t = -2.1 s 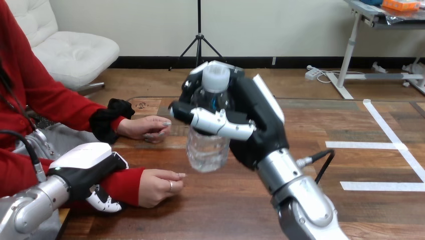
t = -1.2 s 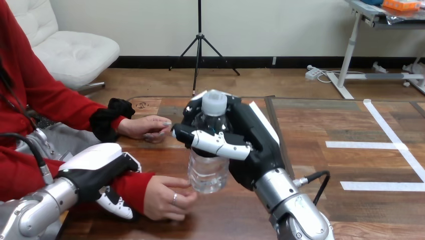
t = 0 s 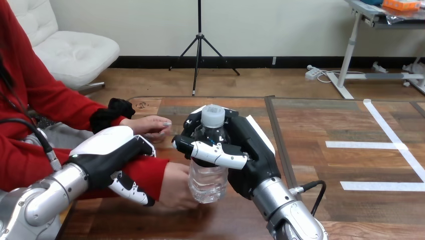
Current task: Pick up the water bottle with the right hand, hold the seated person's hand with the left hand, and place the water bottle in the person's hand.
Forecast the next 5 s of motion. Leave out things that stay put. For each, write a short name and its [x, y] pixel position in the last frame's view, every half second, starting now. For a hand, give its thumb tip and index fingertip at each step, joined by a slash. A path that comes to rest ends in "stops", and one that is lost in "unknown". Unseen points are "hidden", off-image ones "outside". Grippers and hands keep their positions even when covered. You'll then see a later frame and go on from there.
clear plastic water bottle: [210, 156] [207, 161] [202, 175] [200, 183] [200, 185] [199, 185] [199, 185] [198, 173] [198, 157] [201, 131] [204, 109]
left robot hand: [153, 202]/[155, 158] [155, 200]/[157, 154] [158, 194]/[159, 147] [159, 190]/[159, 143] [159, 189]/[159, 142] [159, 189]/[159, 142] [159, 189]/[159, 141] [159, 190]/[159, 142] [159, 192]/[159, 143] [160, 194]/[161, 145] [162, 196]/[164, 145]
right robot hand: [173, 141]/[185, 129] [172, 149]/[183, 135] [170, 165]/[179, 150] [170, 175]/[177, 159] [170, 178]/[177, 161] [170, 179]/[176, 162] [169, 180]/[175, 162] [169, 168]/[175, 150] [169, 152]/[174, 135] [170, 130]/[176, 112] [170, 109]/[177, 91]
human hand on the right: [201, 172]/[205, 193] [201, 166]/[207, 187] [205, 159]/[212, 182] [206, 156]/[214, 180] [206, 156]/[214, 180] [206, 155]/[214, 180] [206, 155]/[214, 180] [206, 155]/[214, 181] [207, 154]/[221, 185] [210, 151]/[235, 193] [216, 147]/[244, 199]

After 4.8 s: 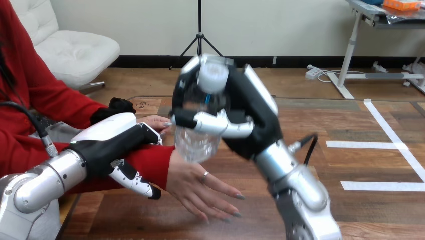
clear plastic water bottle: [203, 116] [206, 102] [209, 99] [212, 109] [213, 131] [215, 152] [216, 162] [217, 164] [218, 165] [220, 166] [221, 176]
left robot hand: [161, 196]/[161, 146] [165, 199]/[167, 146] [168, 204]/[172, 149] [170, 206]/[174, 151] [171, 207]/[175, 152] [172, 207]/[176, 152] [172, 207]/[177, 152] [173, 207]/[178, 152] [173, 206]/[178, 152] [173, 206]/[177, 152] [171, 209]/[176, 158]
right robot hand: [171, 116]/[177, 98] [171, 102]/[178, 85] [175, 96]/[182, 81] [178, 104]/[186, 89] [182, 124]/[191, 109] [186, 144]/[195, 130] [189, 153]/[197, 139] [190, 155]/[198, 140] [191, 157]/[198, 142] [191, 158]/[199, 144] [190, 169]/[199, 153]
human hand on the right: [211, 150]/[244, 198] [221, 145]/[246, 202] [227, 146]/[252, 205] [229, 151]/[257, 207] [228, 156]/[258, 208] [227, 161]/[260, 208] [227, 163]/[258, 205] [227, 164]/[255, 199] [227, 165]/[251, 193] [227, 165]/[245, 187] [227, 173]/[244, 199]

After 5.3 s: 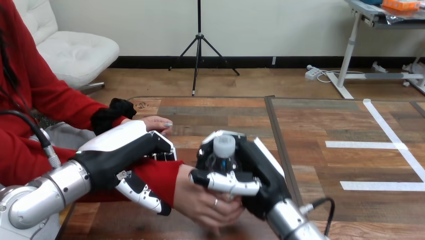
clear plastic water bottle: [221, 182] [225, 191] [230, 194] [233, 187] [235, 178] [235, 173] [234, 167] [235, 165] stops
left robot hand: [170, 211]/[175, 161] [170, 215]/[177, 165] [172, 216]/[180, 165] [177, 210]/[184, 159] [182, 203]/[188, 151] [183, 202]/[190, 145] [185, 200]/[191, 138] [186, 199]/[191, 137] [186, 199]/[190, 138] [185, 200]/[189, 141] [185, 201]/[189, 144]
right robot hand: [190, 175]/[200, 158] [193, 184]/[204, 168] [196, 189]/[208, 172] [197, 186]/[208, 169] [196, 182]/[206, 165] [195, 177]/[206, 160] [194, 172]/[205, 156] [195, 169]/[206, 154] [195, 167]/[207, 153] stops
human hand on the right: [226, 178]/[243, 206] [228, 184]/[248, 217] [230, 184]/[253, 222] [228, 175]/[254, 216] [221, 162]/[251, 213] [217, 145]/[252, 211] [213, 128]/[253, 209] [218, 118]/[257, 206] [220, 122]/[257, 203] [221, 129]/[256, 200] [224, 142]/[256, 200]

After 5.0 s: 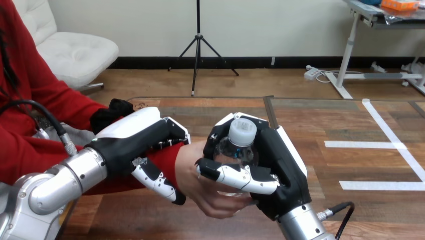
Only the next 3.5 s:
clear plastic water bottle: [236, 162] [235, 160] [234, 156] [232, 154] [232, 154] [232, 154] [226, 157] [219, 160]
left robot hand: [185, 201]/[189, 144] [184, 202]/[190, 149] [187, 202]/[196, 149] [192, 200]/[201, 141] [198, 202]/[218, 124] [205, 204]/[216, 115] [207, 204]/[218, 114] [210, 204]/[220, 112]
right robot hand: [197, 166]/[208, 151] [196, 163]/[207, 148] [197, 160]/[205, 144] [197, 164]/[202, 118] [204, 156]/[200, 97] [212, 150]/[212, 77] [216, 146]/[218, 74] [220, 142]/[224, 70]
human hand on the right: [224, 142]/[256, 200] [227, 153]/[256, 202] [227, 153]/[254, 194] [225, 151]/[250, 185] [224, 149]/[246, 178] [222, 148]/[246, 182] [215, 149]/[236, 186] [208, 150]/[226, 190]

